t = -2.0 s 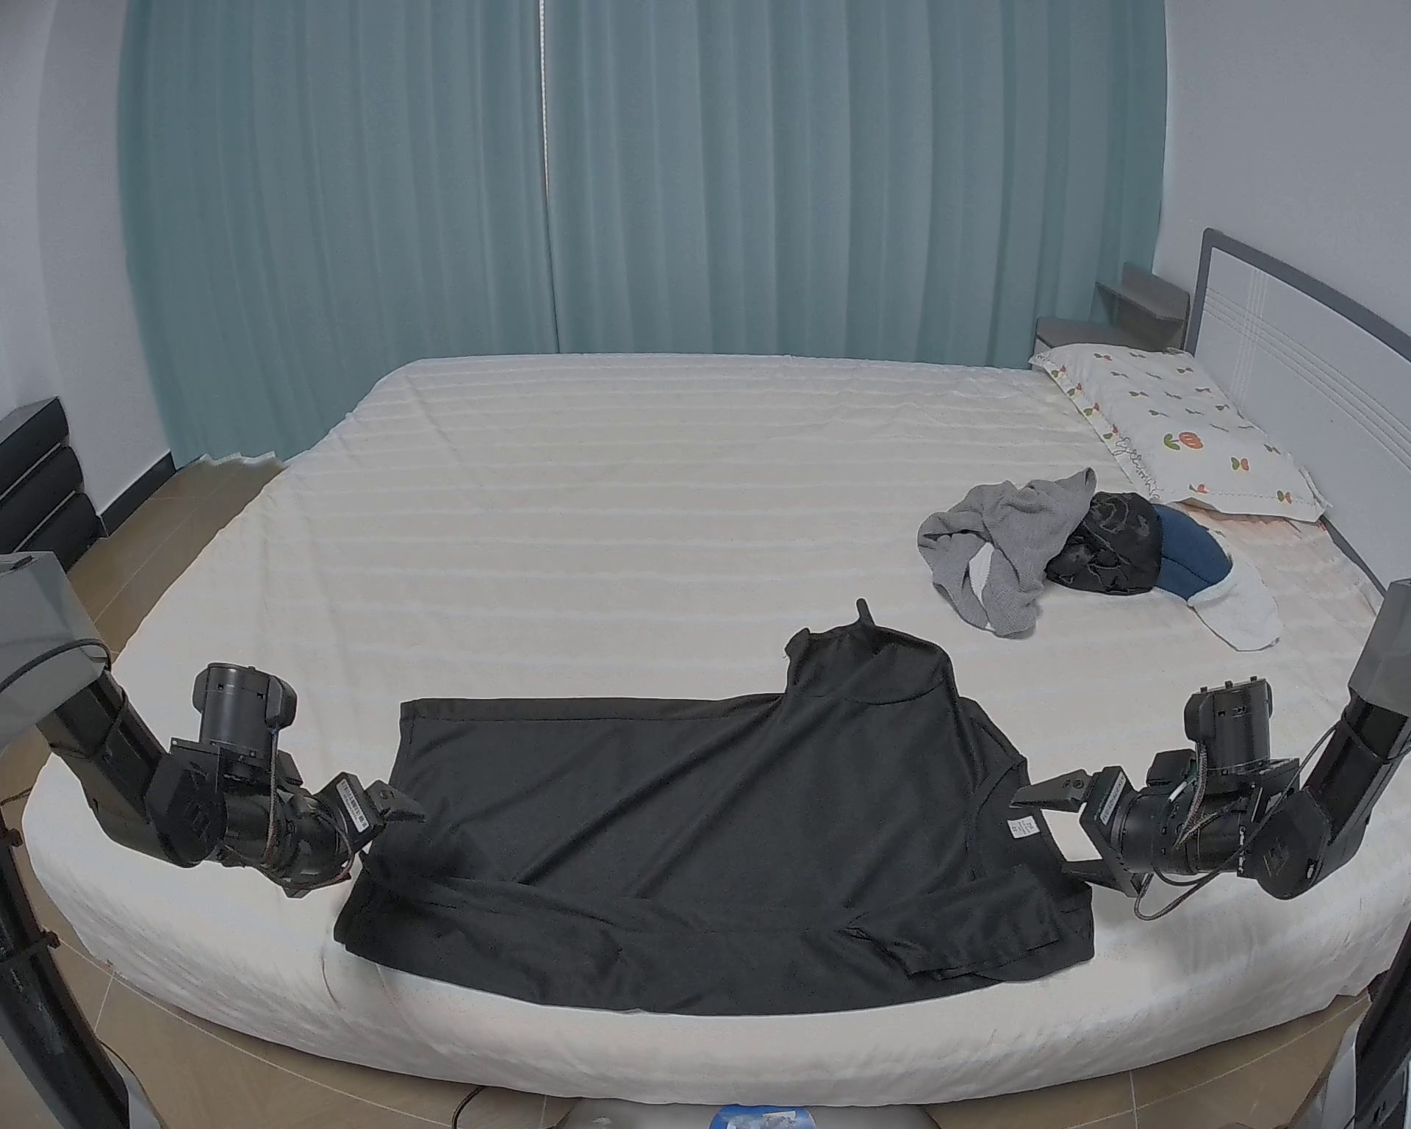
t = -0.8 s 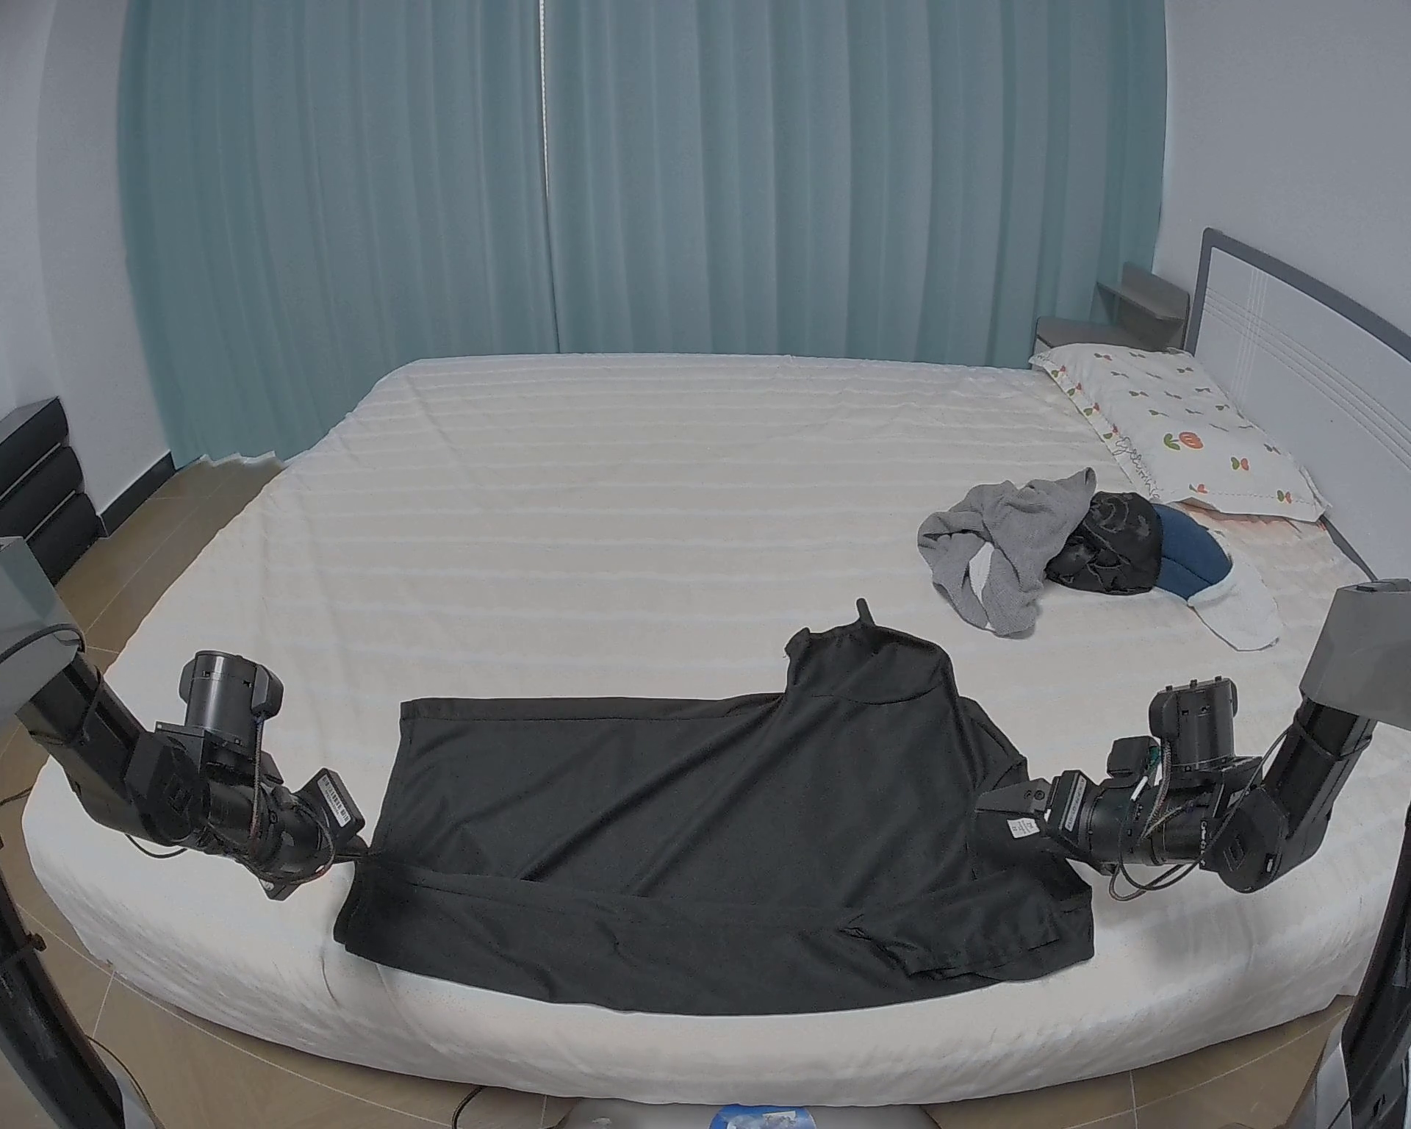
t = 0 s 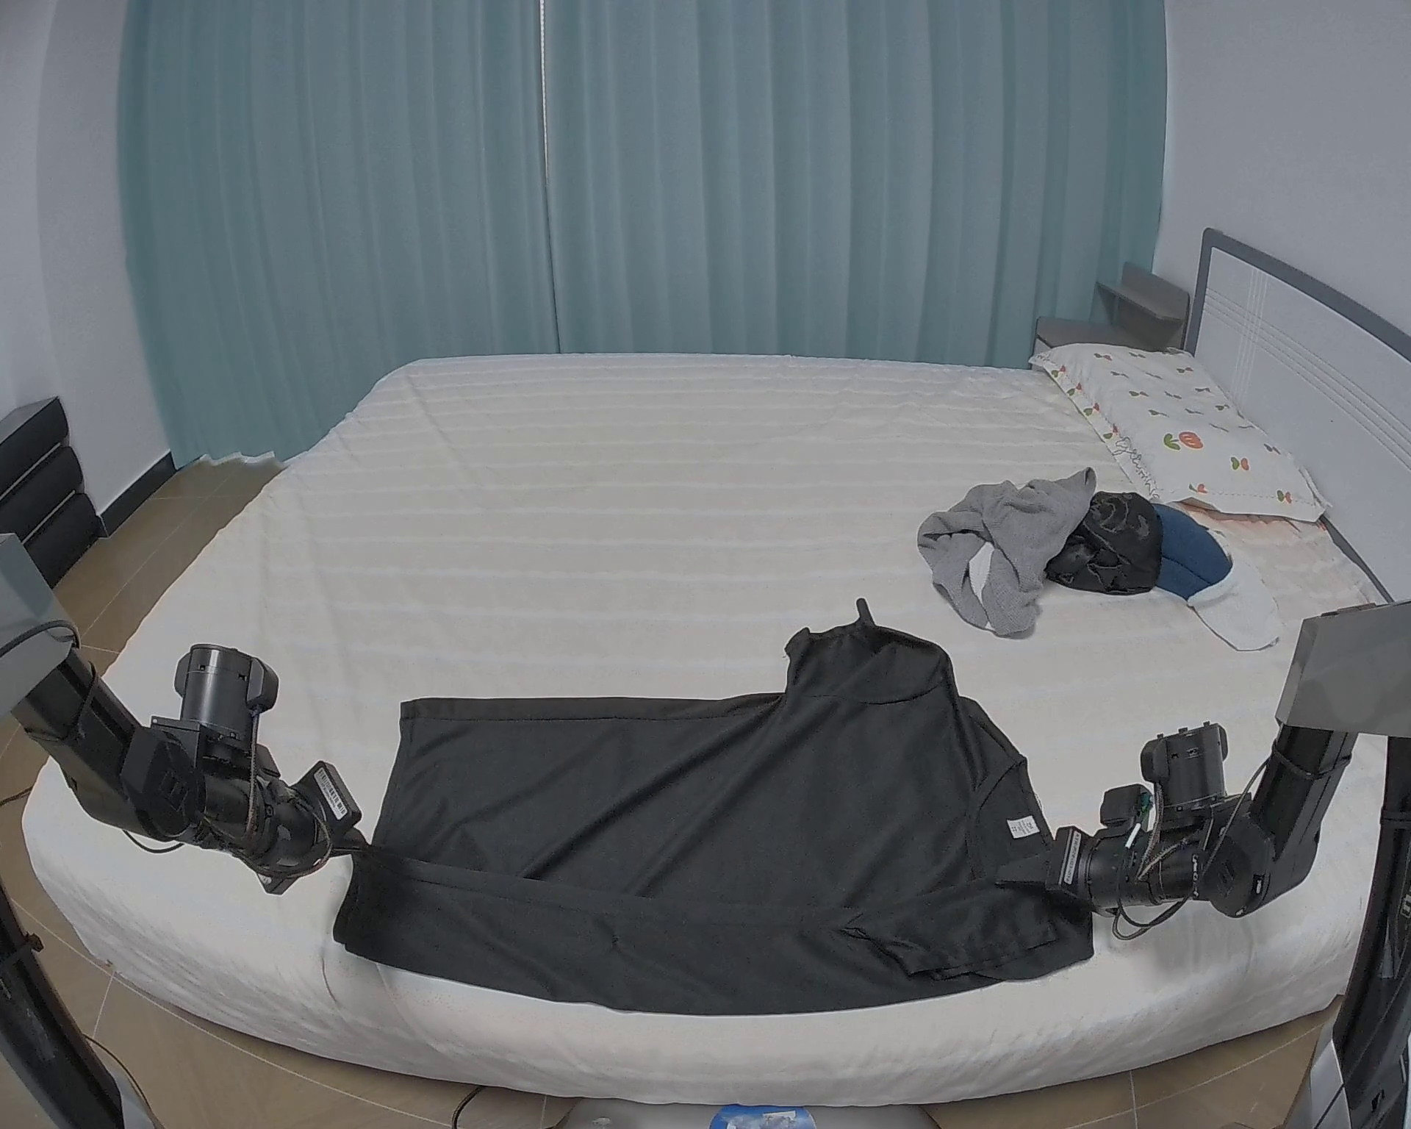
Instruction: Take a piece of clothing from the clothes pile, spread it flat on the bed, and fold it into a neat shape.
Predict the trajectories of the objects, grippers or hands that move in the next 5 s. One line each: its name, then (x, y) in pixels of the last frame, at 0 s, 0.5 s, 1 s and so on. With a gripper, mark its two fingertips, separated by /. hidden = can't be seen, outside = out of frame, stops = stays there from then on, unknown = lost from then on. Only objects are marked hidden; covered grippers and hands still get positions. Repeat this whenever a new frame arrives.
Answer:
robot's left gripper: (358, 846)/(362, 842) (352, 854)/(356, 851) (321, 899)/(326, 897) (302, 874)/(306, 872) (293, 912)/(298, 910) (298, 909)/(302, 908) (327, 865)/(332, 863) (362, 862)/(367, 859) (333, 884)/(410, 834) (332, 869)/(389, 793) (326, 871)/(380, 794)
robot's right gripper: (1007, 868)/(1021, 875) (1034, 857)/(1037, 859) (1089, 856)/(1091, 858) (1111, 869)/(1114, 870) (1117, 902)/(1120, 903) (1107, 882)/(1109, 883) (1064, 838)/(1068, 839) (1036, 818)/(1039, 820) (1013, 779)/(1067, 822) (967, 821)/(1023, 892) (947, 845)/(1002, 918)

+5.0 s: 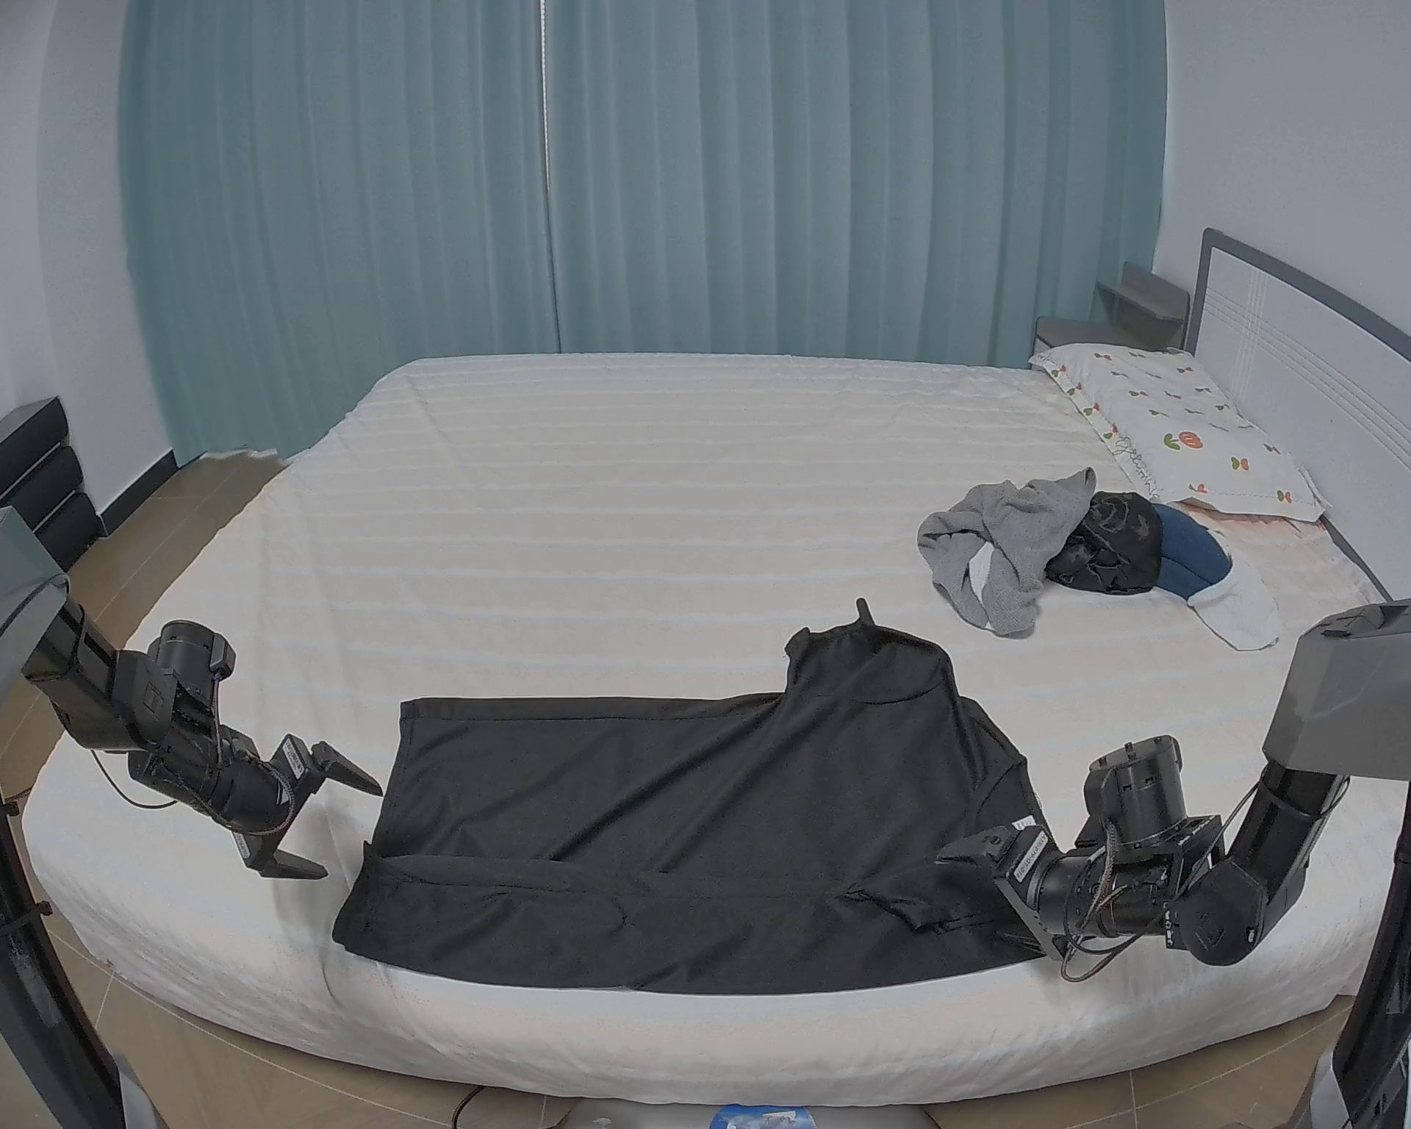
black T-shirt: (734, 827) (734, 827) (734, 827) (734, 827) (734, 827) (734, 827) (734, 827) (734, 827) (741, 827) (756, 831) (762, 850)
robot's left gripper: (326, 871)/(380, 794) (326, 872)/(380, 796) (326, 873)/(380, 797) (326, 875)/(380, 799) (325, 876)/(380, 800) (325, 876)/(380, 800) (320, 868)/(370, 786) (315, 854)/(362, 768) stops
robot's right gripper: (947, 845)/(1002, 918) (950, 851)/(1005, 922) (988, 881)/(991, 885) (1001, 882)/(1004, 886) (994, 917)/(1005, 930) (991, 851)/(1049, 920) (1005, 811)/(1043, 895) stops

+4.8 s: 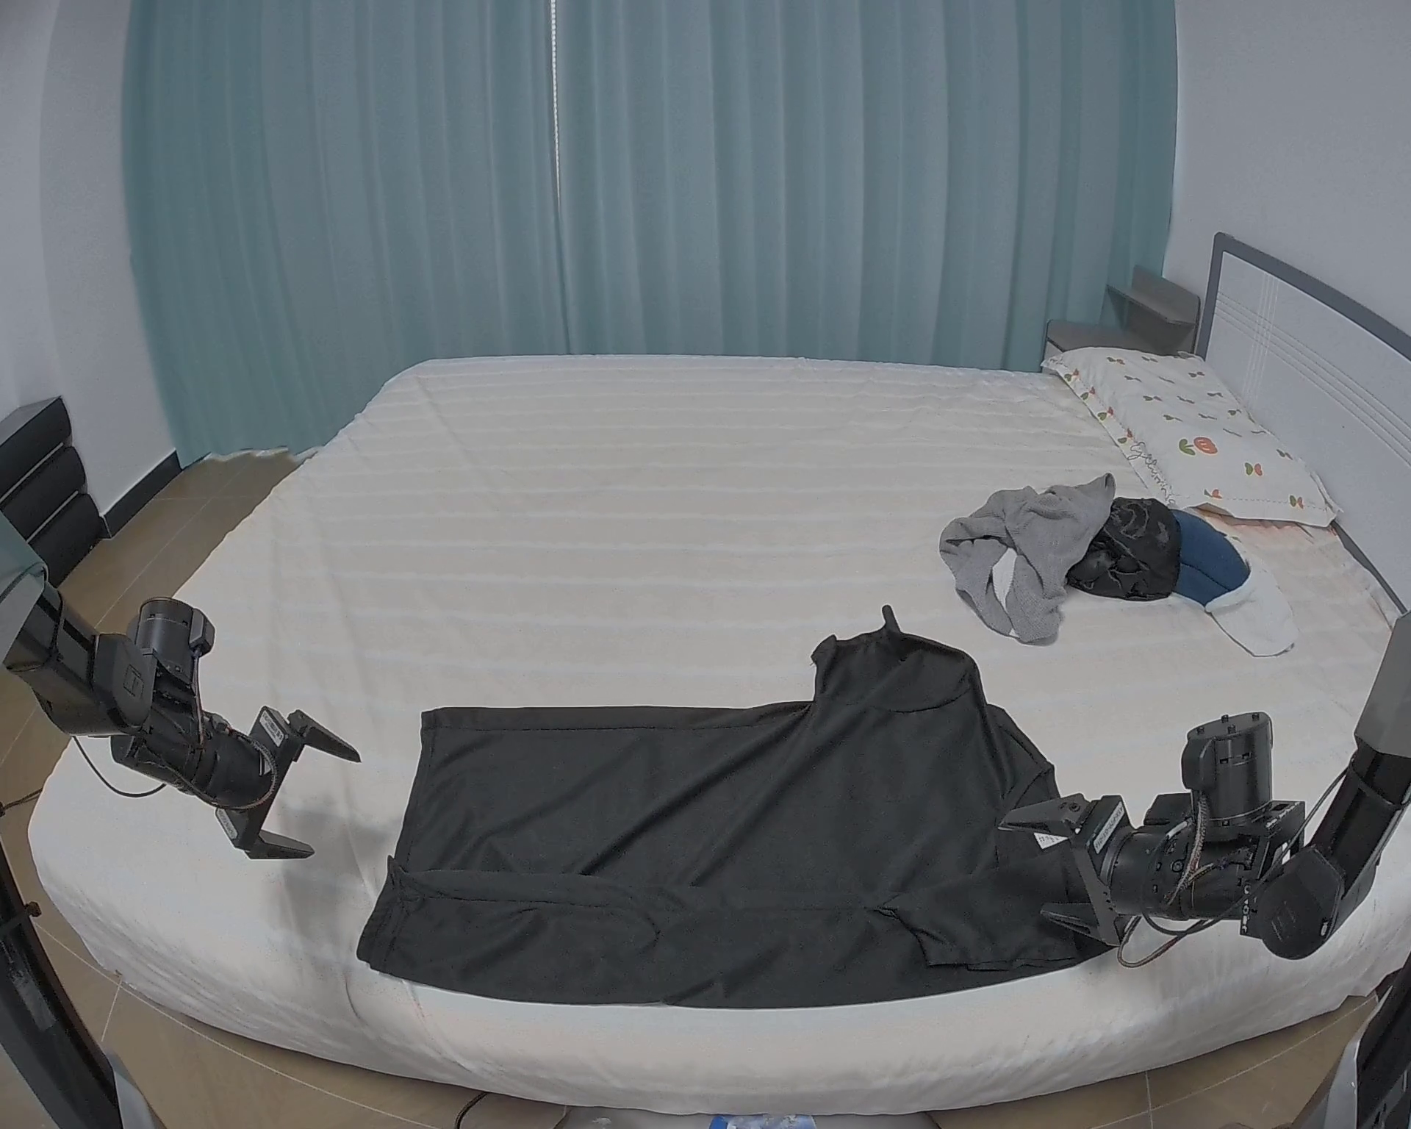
robot's left gripper: (314, 849)/(359, 761) (346, 803)/(396, 720) (383, 745)/(440, 681) (412, 736)/(467, 681) (415, 749)/(471, 696) (435, 732)/(444, 724) (416, 725)/(419, 722) (413, 707)/(416, 703) (410, 699)/(413, 695) (406, 697)/(408, 693) (398, 692)/(400, 688)
robot's right gripper: (1009, 812)/(1046, 897) (1009, 812)/(1047, 896) (1002, 822)/(1043, 903) (1002, 820)/(1044, 900) (1000, 823)/(1043, 902) (1002, 822)/(1044, 901) (999, 794)/(1046, 867) (990, 703)/(1043, 763) (949, 655)/(1009, 698) (947, 664)/(976, 682) (986, 635)/(989, 637)

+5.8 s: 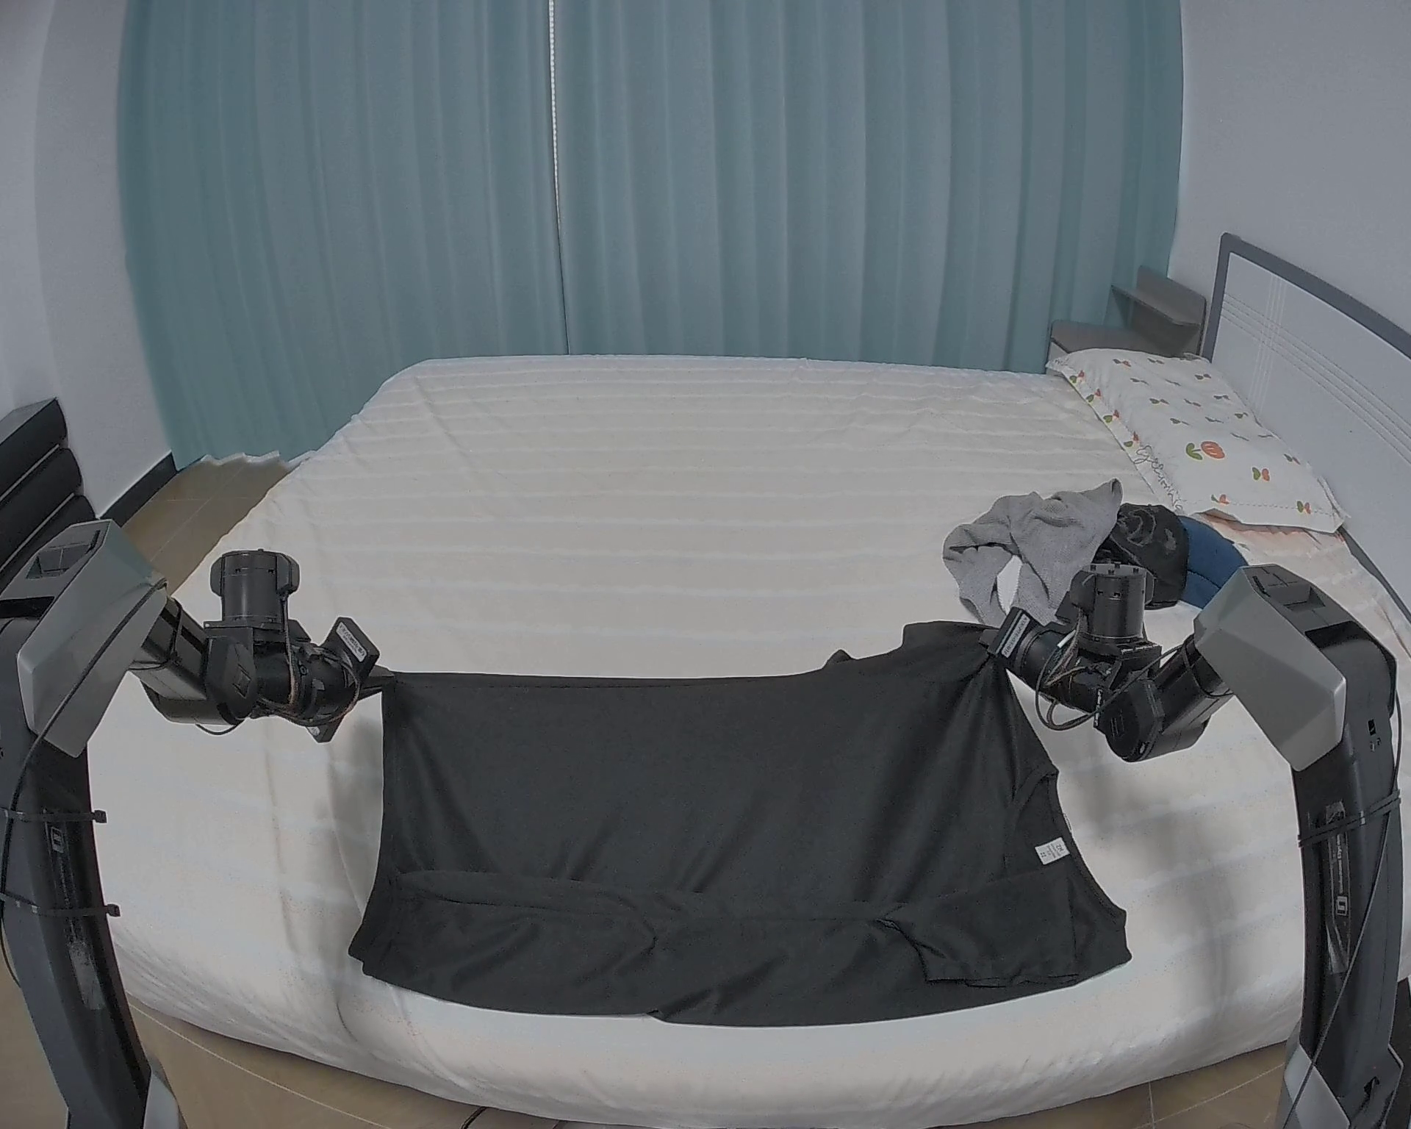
black T-shirt: (736, 834) (735, 837) (732, 840) (734, 878) (737, 889) (740, 900) stops
robot's left gripper: (386, 682)/(388, 678) (382, 684)/(384, 680) (367, 689)/(370, 685) (362, 754)/(365, 750) (363, 824)/(367, 820) (339, 859)/(403, 806) (337, 850)/(397, 791) (336, 853)/(395, 792) (331, 860)/(391, 799) (329, 873)/(389, 812) (353, 867)/(414, 801)
robot's right gripper: (993, 629)/(997, 632) (1000, 644)/(1003, 647) (1017, 663)/(1020, 666) (1034, 743)/(1037, 745) (1038, 827)/(1042, 828) (1012, 790)/(1068, 821) (985, 770)/(1042, 803) (1007, 811)/(1017, 817) (1038, 830)/(1041, 831) (1031, 835)/(1058, 849) (1033, 800)/(1087, 854)

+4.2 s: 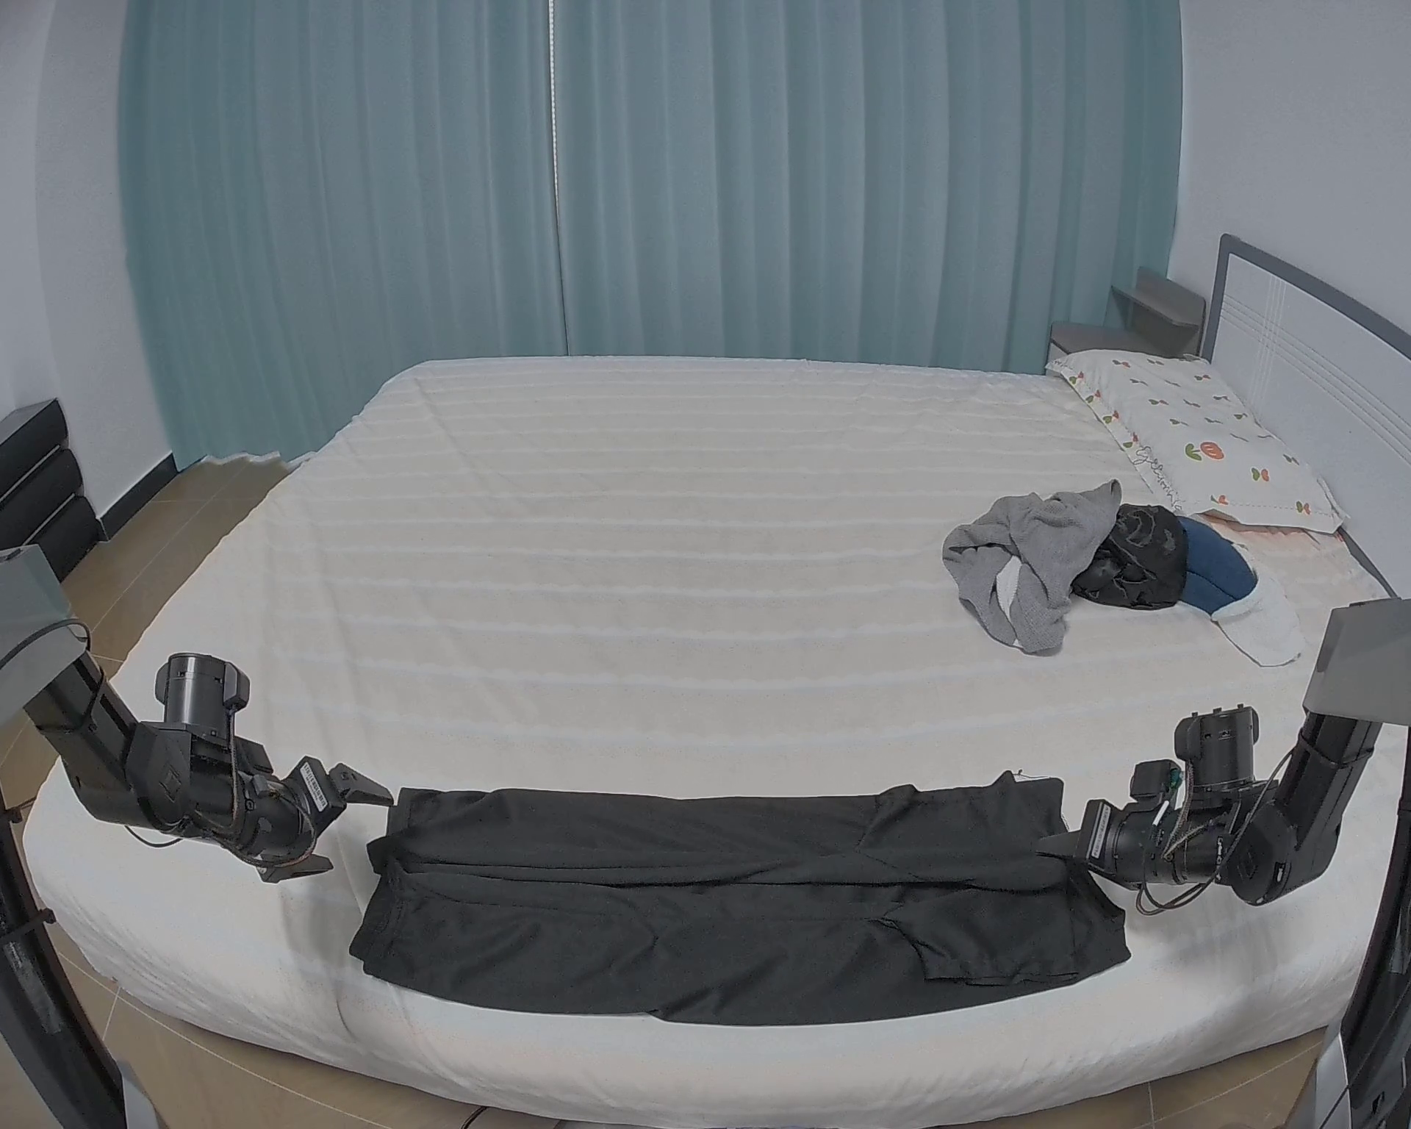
black T-shirt: (743, 904) (743, 904) (743, 904) (741, 902) (738, 901) (736, 900) (736, 900) (736, 900) (734, 897) (731, 857) (728, 845)
robot's left gripper: (330, 864)/(389, 803) (332, 875)/(394, 814) (363, 859)/(419, 804) (382, 826)/(385, 823) (376, 784)/(379, 780) (375, 784)/(379, 780) (375, 785)/(379, 781) (376, 786)/(379, 782) (374, 778)/(377, 774) (371, 682)/(374, 678) (364, 693)/(366, 689)
robot's right gripper: (1043, 839)/(1046, 841) (1022, 810)/(1076, 851) (1033, 796)/(1087, 853) (1021, 801)/(1078, 862) (1011, 813)/(1065, 883) (998, 821)/(1054, 891) (999, 833)/(1059, 901) (992, 854)/(1026, 893) (1016, 828)/(1019, 832) (1035, 651)/(1038, 655) (1038, 681)/(1041, 685)

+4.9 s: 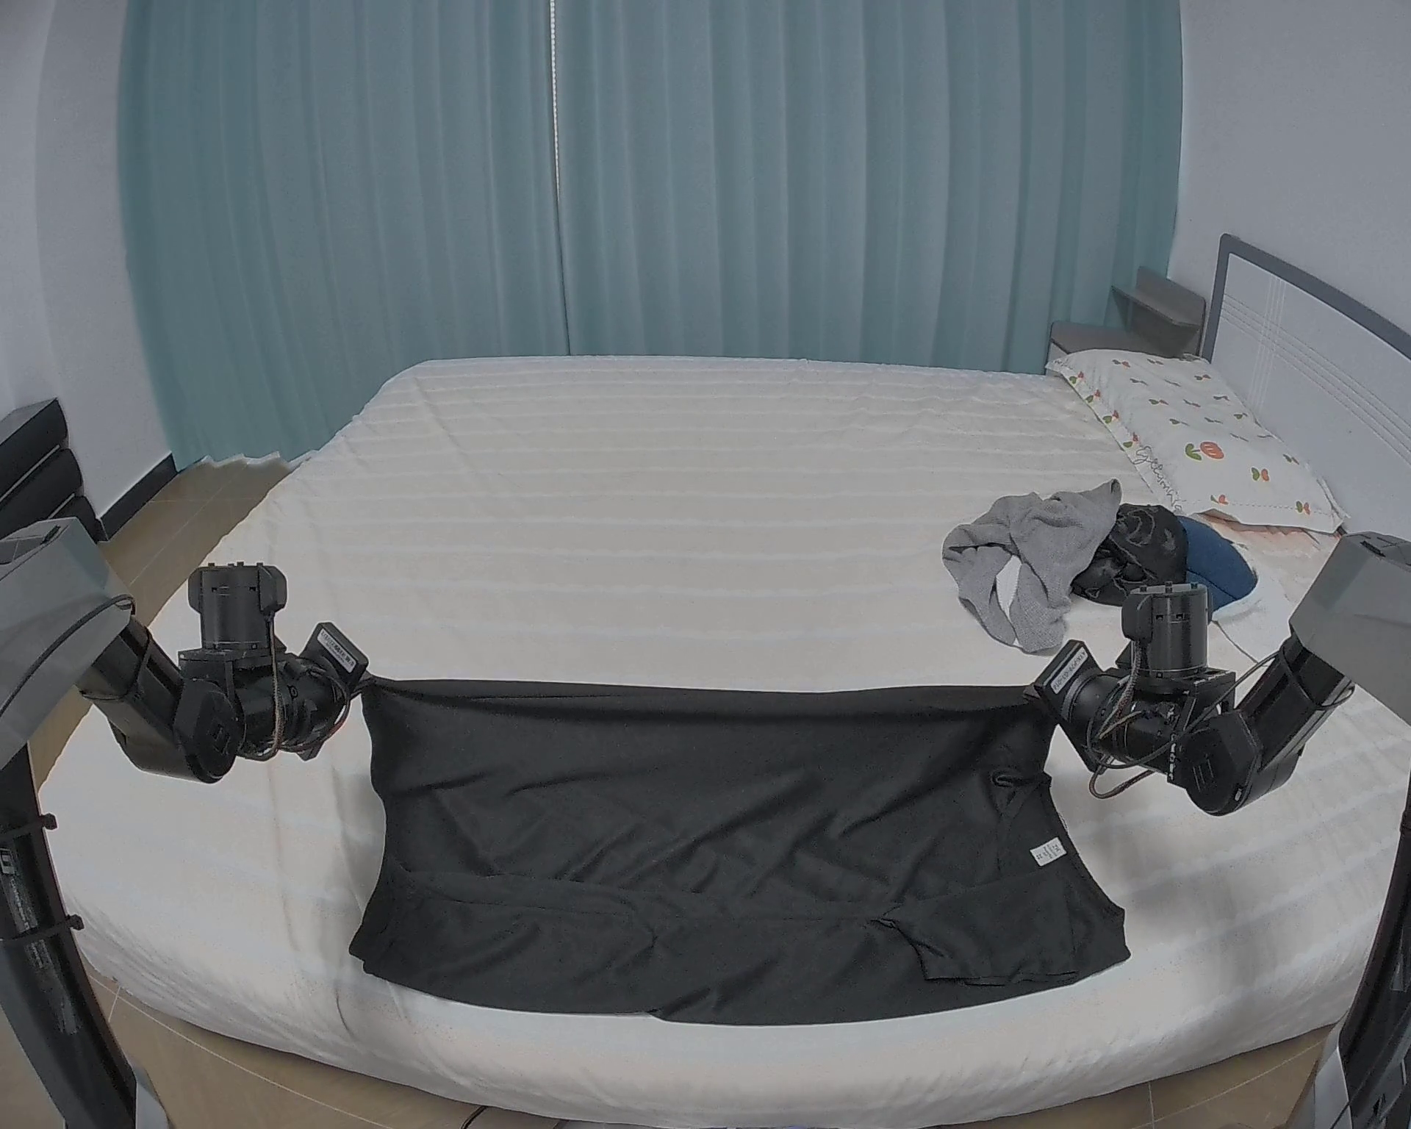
black T-shirt: (728, 847) (729, 837) (731, 859) (737, 889) stops
robot's left gripper: (362, 687)/(365, 682) (369, 678)/(372, 674) (367, 716)/(371, 712) (368, 808)/(371, 806) (379, 844)/(389, 838) (345, 835)/(415, 784) (371, 801)/(433, 742) (410, 789)/(423, 777) (396, 779)/(400, 775) stops
robot's right gripper: (1038, 683)/(1041, 687) (1034, 634)/(1037, 638) (1036, 695)/(1039, 699) (1037, 804)/(1040, 806) (1026, 835)/(1043, 844) (1019, 747)/(1078, 798) (1013, 702)/(1054, 771) (1017, 713)/(1055, 782) (1012, 712)/(1051, 781) (1005, 714)/(1043, 779) (1032, 747)/(1034, 751)

